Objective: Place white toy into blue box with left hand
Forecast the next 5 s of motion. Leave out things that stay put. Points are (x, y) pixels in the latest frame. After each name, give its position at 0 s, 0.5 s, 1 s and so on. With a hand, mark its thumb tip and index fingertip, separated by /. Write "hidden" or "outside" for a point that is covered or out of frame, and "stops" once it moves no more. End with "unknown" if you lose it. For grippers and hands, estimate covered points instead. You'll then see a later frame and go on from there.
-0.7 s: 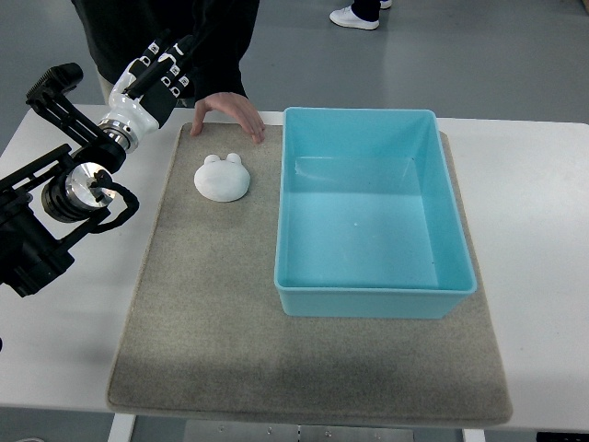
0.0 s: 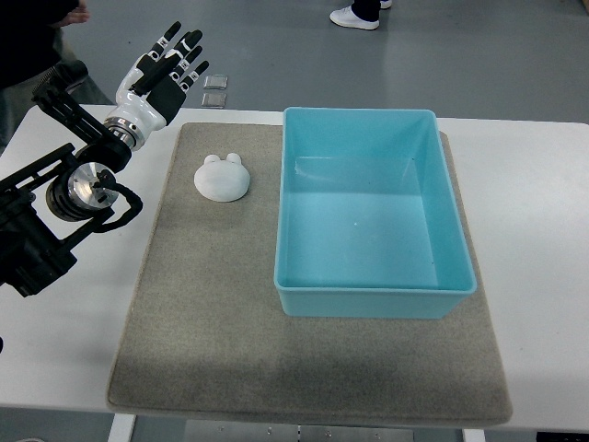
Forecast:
white bunny toy: (222, 179) (222, 179) (222, 179) (222, 179) (222, 179) (222, 179) (222, 179) (222, 179) (222, 179) (229, 175) (279, 141)
left robot hand: (200, 33)/(179, 23) (200, 31)/(183, 18) (210, 44)/(188, 18) (209, 106)/(197, 45) (198, 159)/(206, 84) (197, 194)/(223, 122) (220, 208)/(247, 144) (216, 202)/(241, 148) (218, 204)/(241, 160) (228, 191)/(240, 160) (277, 158)/(292, 120)

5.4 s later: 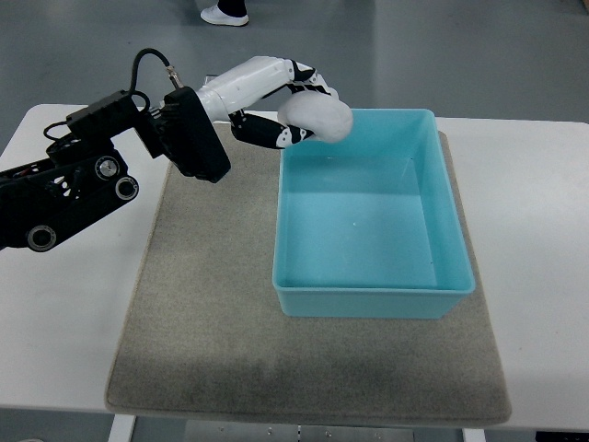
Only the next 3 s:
white bunny toy: (316, 115) (345, 184) (350, 231) (349, 224) stops
left robot hand: (313, 134)/(329, 91) (329, 194)/(367, 123) (317, 195)/(349, 114) (243, 60)/(212, 13) (171, 41)/(153, 28) (156, 52)/(138, 42) (154, 53)/(135, 43)

